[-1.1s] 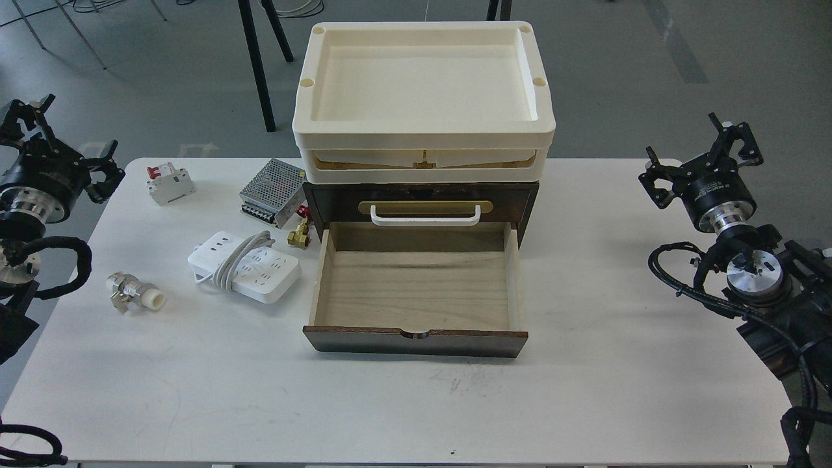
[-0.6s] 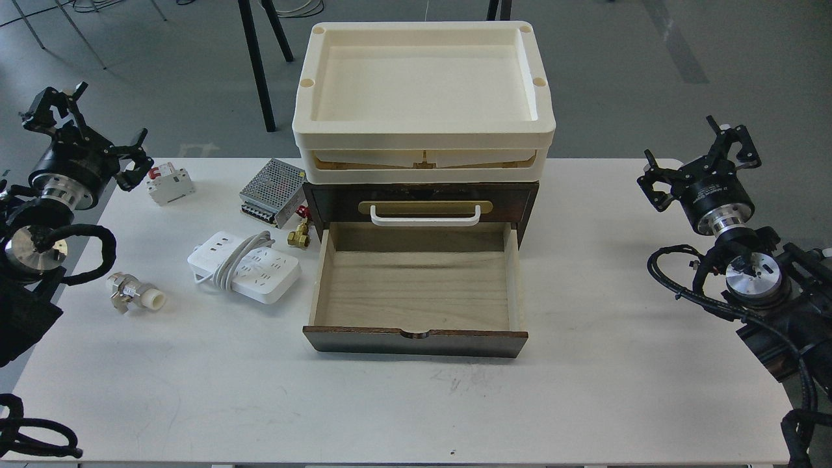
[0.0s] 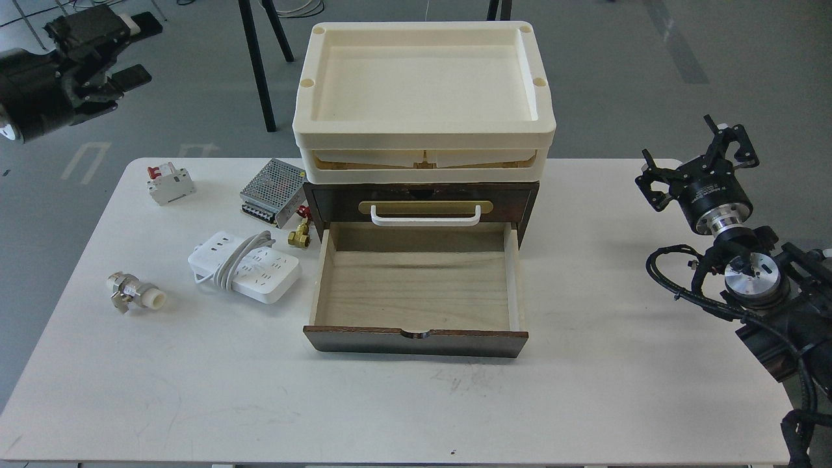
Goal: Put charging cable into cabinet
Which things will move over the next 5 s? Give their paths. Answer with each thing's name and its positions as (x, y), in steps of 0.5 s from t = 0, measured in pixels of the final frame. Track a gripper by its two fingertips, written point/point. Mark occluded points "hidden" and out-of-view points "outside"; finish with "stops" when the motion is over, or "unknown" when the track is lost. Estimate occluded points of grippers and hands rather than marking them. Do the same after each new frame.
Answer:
white power strip with wrapped cable: (243, 266) (243, 266) (243, 266) (242, 264) (242, 254) (182, 169) (298, 59) (550, 236) (491, 304) (421, 271) (406, 283)
robot's left gripper: (154, 42)/(142, 88) (229, 204)/(183, 188) (255, 256)/(222, 236) (239, 257)/(227, 250) (235, 249)/(235, 249) (169, 168)/(169, 168) (281, 14)/(281, 14) (549, 232)/(549, 232) (475, 289)/(475, 289) (407, 260)/(406, 258) (404, 266)/(388, 246)

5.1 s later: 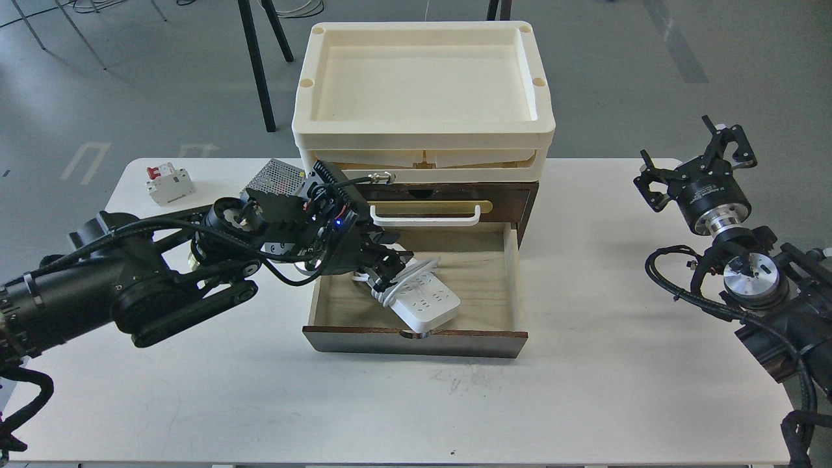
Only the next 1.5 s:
robot's left gripper: (406, 266)/(389, 244) (470, 118)/(437, 128) outside (103, 54)/(172, 97)

